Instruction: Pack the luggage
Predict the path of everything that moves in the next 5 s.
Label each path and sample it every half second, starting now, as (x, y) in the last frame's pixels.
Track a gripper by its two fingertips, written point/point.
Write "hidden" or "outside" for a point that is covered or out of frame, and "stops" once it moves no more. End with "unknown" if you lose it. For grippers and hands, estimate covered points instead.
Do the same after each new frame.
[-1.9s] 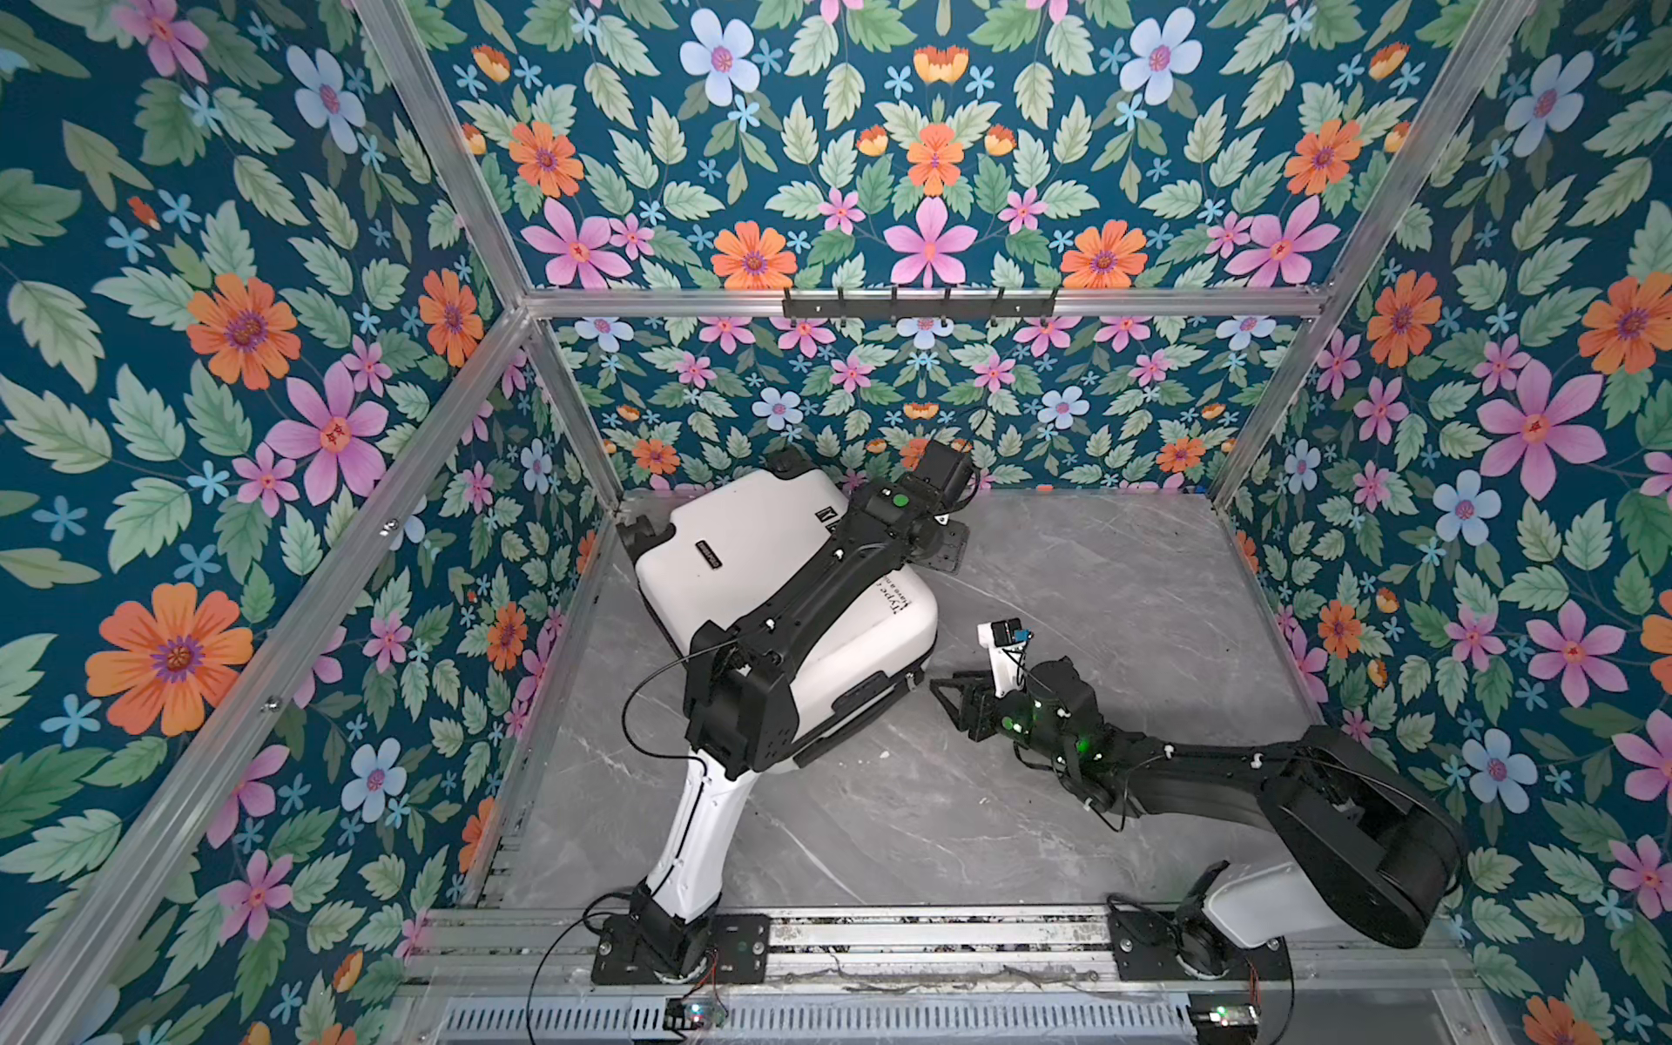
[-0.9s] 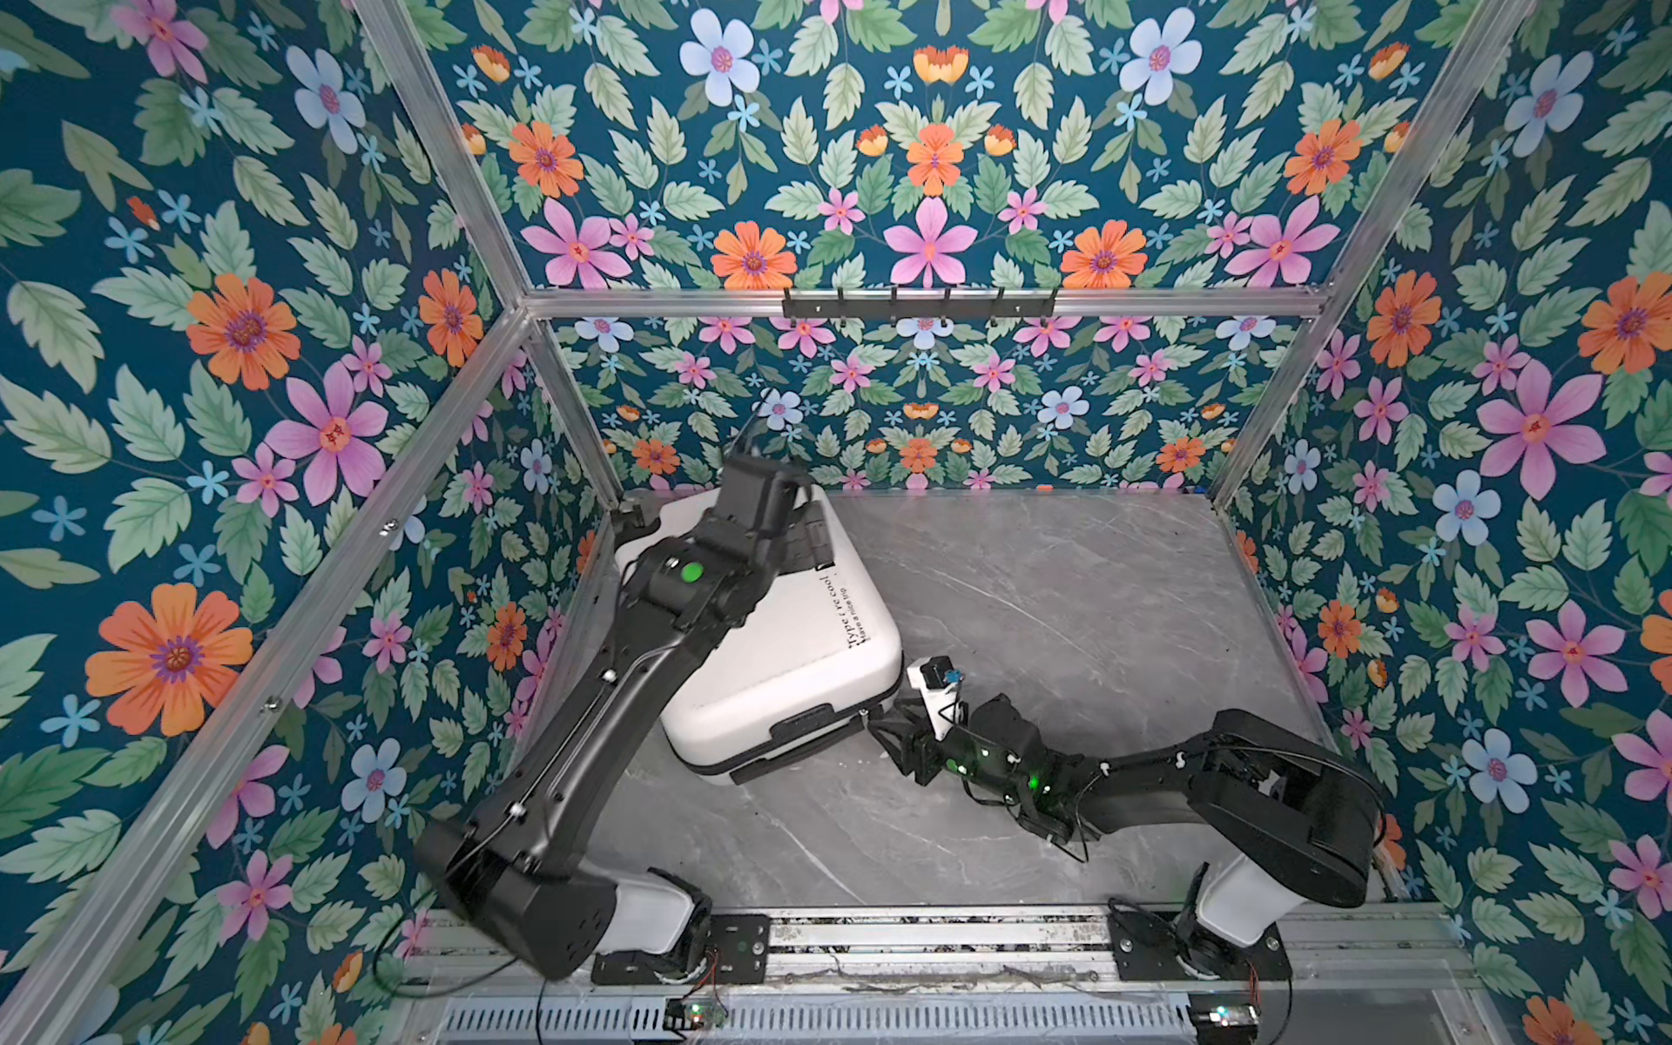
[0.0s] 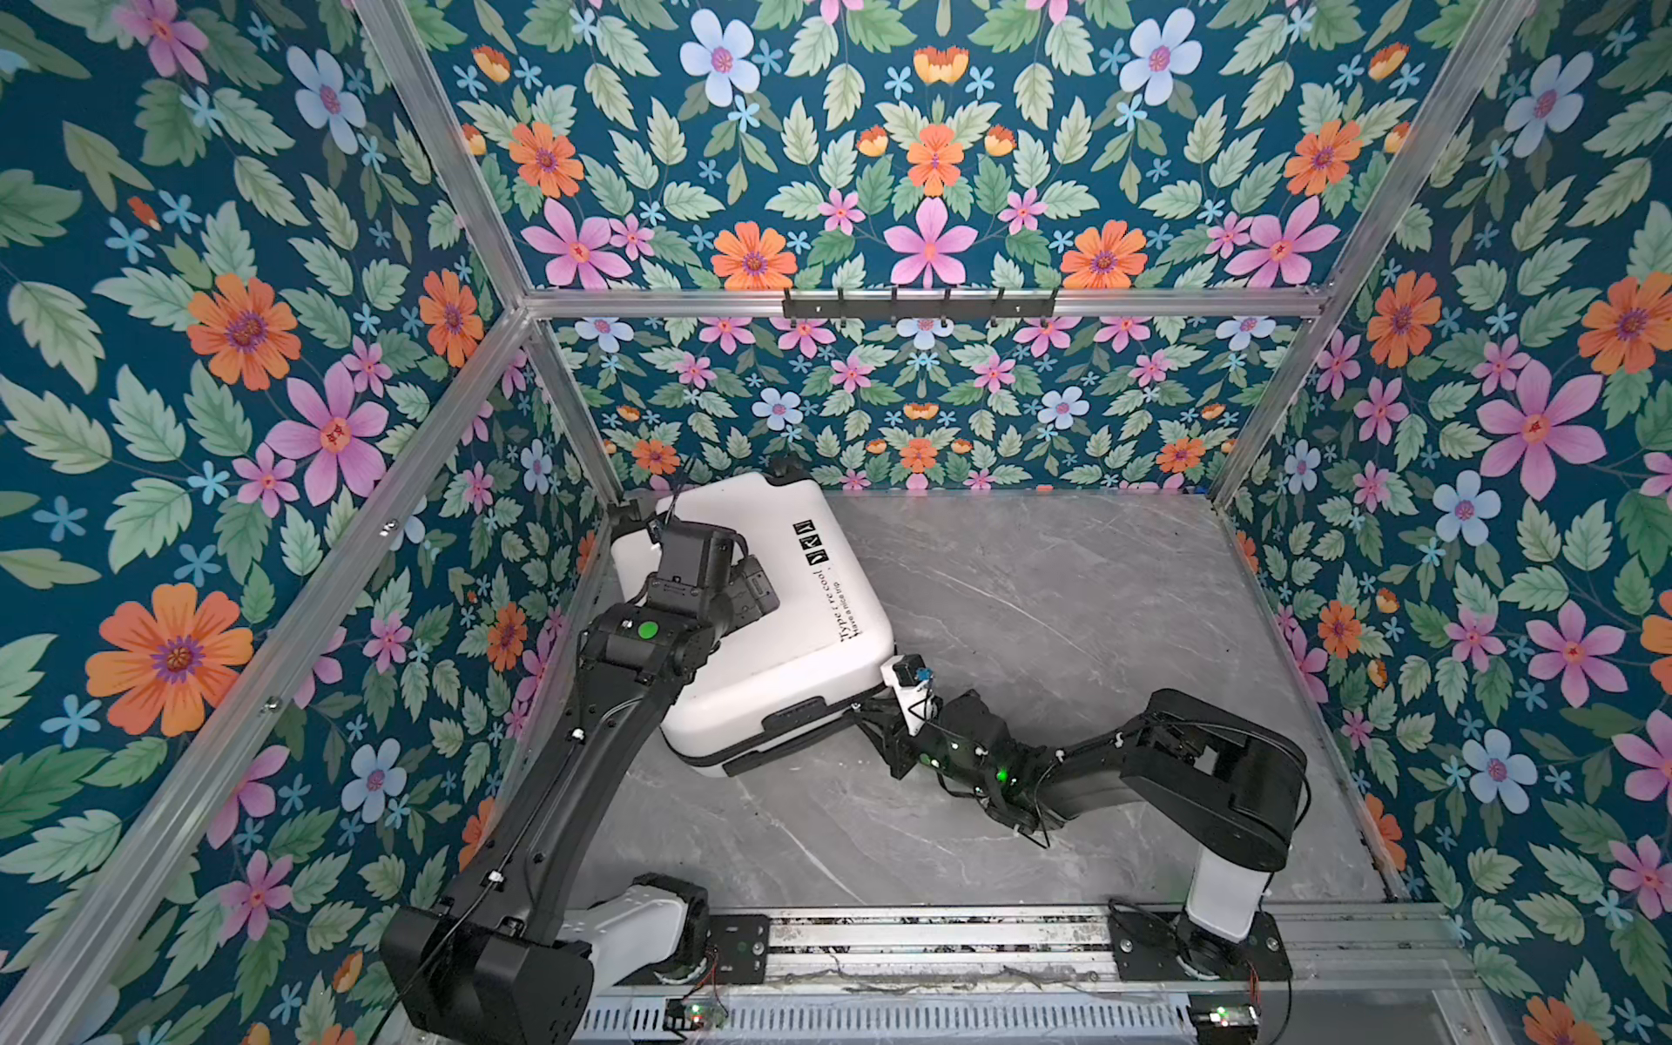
robot's left gripper: (696, 612)/(758, 582) (696, 609)/(759, 579) (697, 608)/(760, 579) (728, 567)/(793, 549) (794, 502)/(860, 510) (807, 546)/(865, 566) (823, 550)/(860, 563) (831, 544)/(868, 555) (819, 540)/(876, 557) (812, 571)/(863, 592) (806, 579)/(856, 599)
robot's right gripper: (855, 716)/(867, 706) (848, 715)/(856, 708) (845, 703)/(846, 703) (847, 703)/(847, 703) (859, 708)/(859, 708) (865, 710)/(865, 710) (899, 690)/(899, 690) (912, 652)/(912, 652) (906, 668)/(906, 668) (882, 715)/(882, 714) (904, 716)/(925, 707)

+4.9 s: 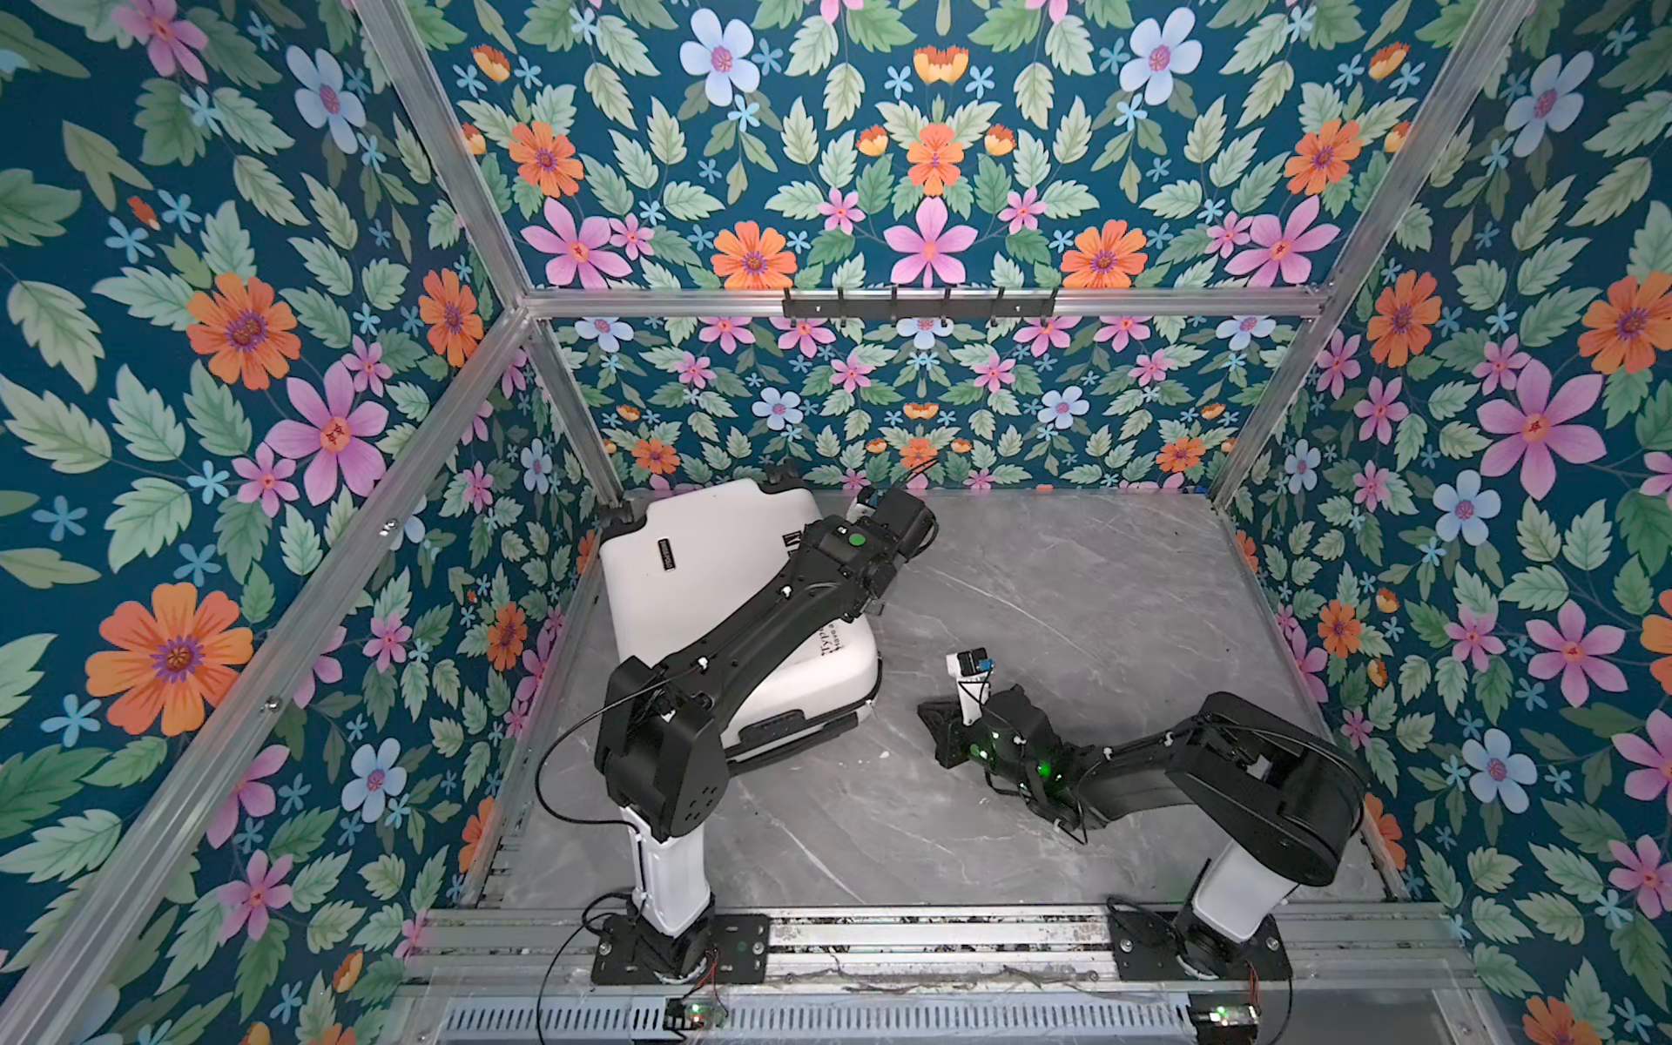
robot's left gripper: (807, 580)/(856, 599) (805, 579)/(856, 599) (801, 580)/(851, 601) (797, 583)/(846, 603) (796, 584)/(846, 603) (798, 586)/(842, 603) (814, 584)/(834, 590) (810, 576)/(847, 589) (810, 573)/(862, 579) (755, 569)/(814, 562) (744, 584)/(802, 571)
robot's right gripper: (919, 711)/(924, 709) (870, 712)/(887, 699) (857, 715)/(868, 706) (855, 717)/(857, 715) (846, 715)/(856, 706) (846, 711)/(847, 710) (864, 685)/(865, 684) (861, 690)/(862, 689) (850, 701)/(862, 692) (841, 712)/(854, 701) (829, 703)/(845, 692)

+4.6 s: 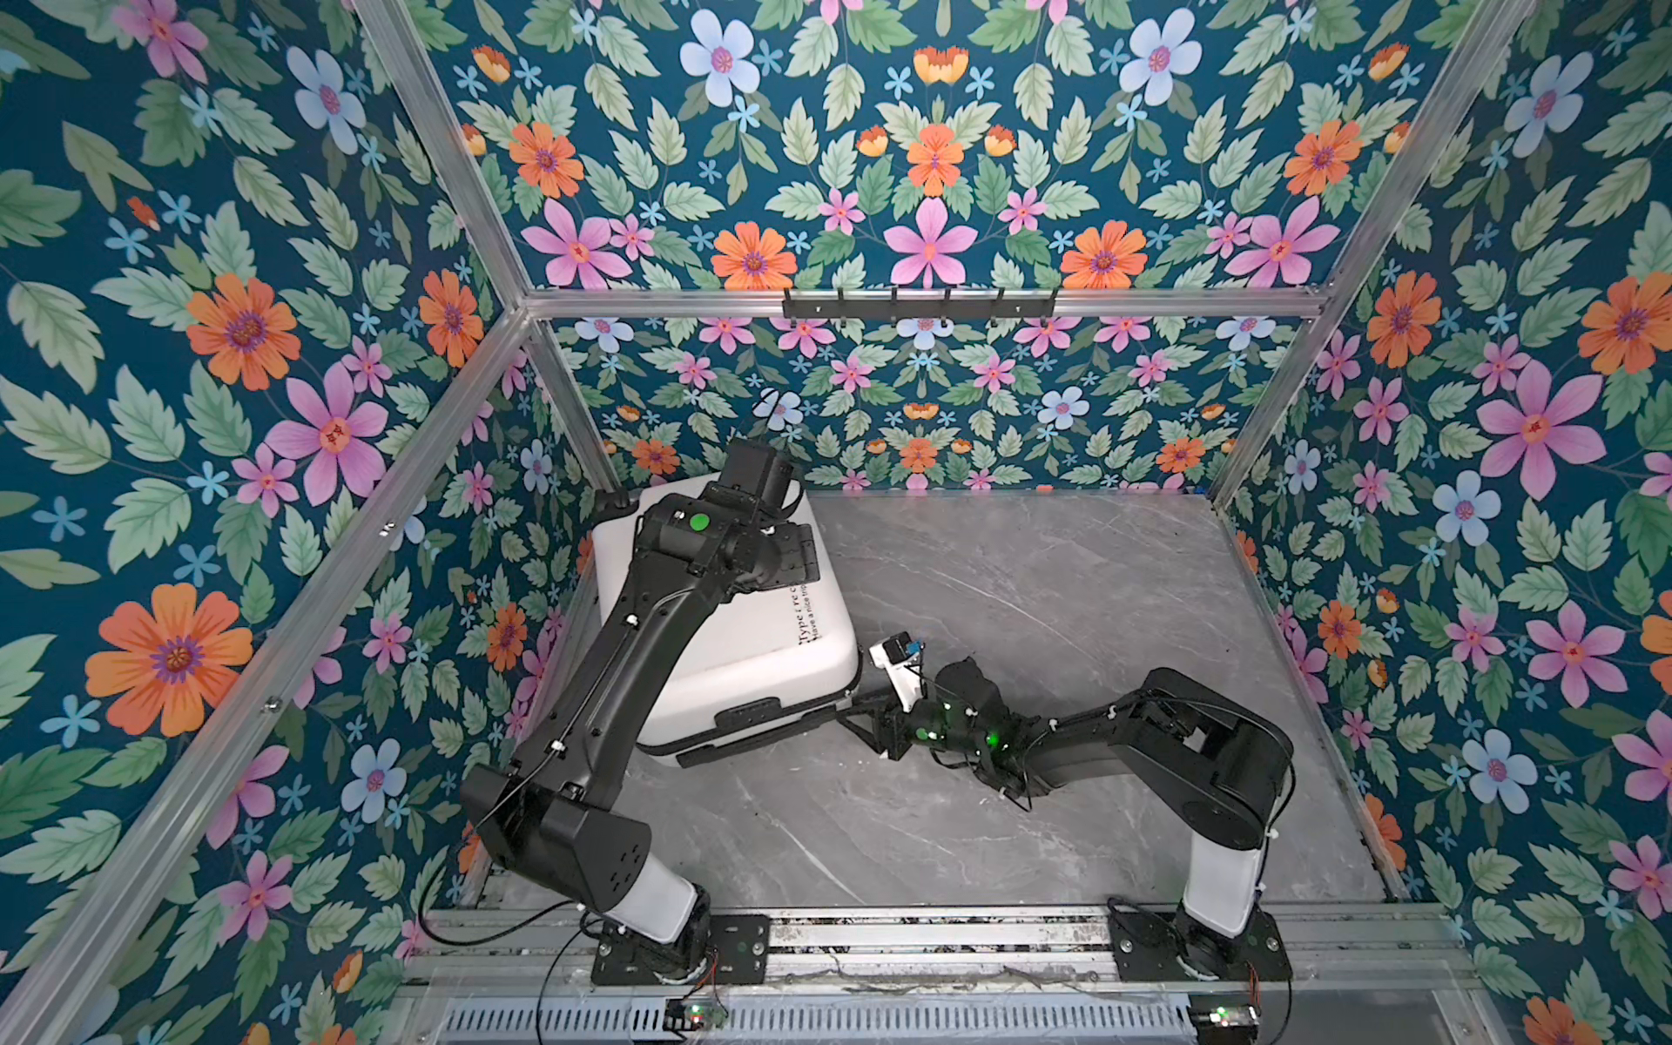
robot's left gripper: (748, 574)/(806, 565) (744, 585)/(802, 573) (746, 591)/(803, 579) (744, 599)/(802, 586) (740, 609)/(796, 596) (810, 744)/(846, 718) (760, 778)/(776, 742) (773, 772)/(774, 738) (789, 736)/(790, 709) (774, 740)/(776, 714) (771, 731)/(772, 710)
robot's right gripper: (839, 715)/(853, 702) (829, 699)/(844, 689) (825, 700)/(833, 694) (828, 698)/(831, 696) (831, 692)/(831, 692) (834, 688)/(834, 688) stops

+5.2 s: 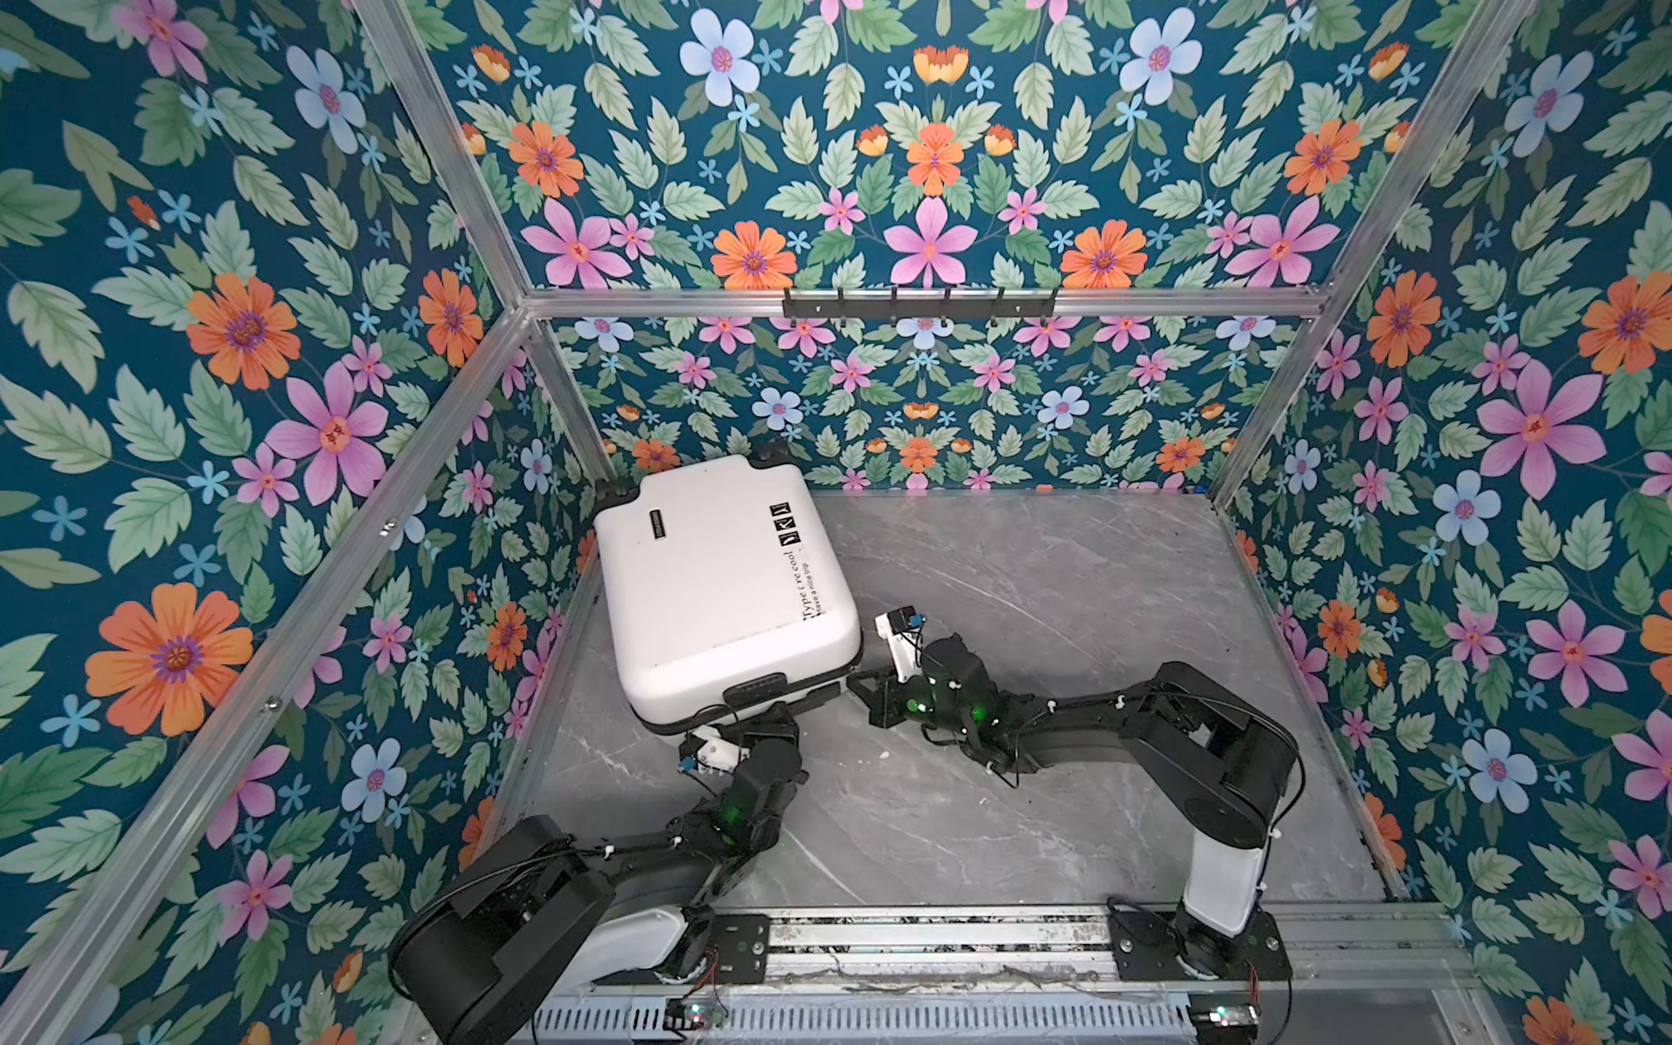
white hard-shell suitcase: (726, 593) (723, 593) (718, 594) (703, 601) (724, 611) (849, 585) (965, 573) (977, 567) stops
robot's left gripper: (779, 717)/(779, 705) (774, 711)/(774, 707) (768, 730)/(768, 725) (759, 742)/(759, 737) (771, 755)/(772, 750) (843, 731)/(846, 726) (823, 705)/(875, 674) (694, 586)/(769, 572) (607, 664)/(666, 633) (642, 654)/(703, 639) (646, 640)/(707, 627)
robot's right gripper: (848, 681)/(848, 681) (851, 674)/(851, 673) (865, 659)/(866, 659) (849, 647)/(849, 647) (900, 646)/(901, 646) (999, 664)/(999, 664) (1045, 654)/(1097, 657) (1109, 618)/(1171, 631) (1145, 660)/(1208, 678) (1121, 638)/(1186, 649) (1127, 635)/(1191, 647)

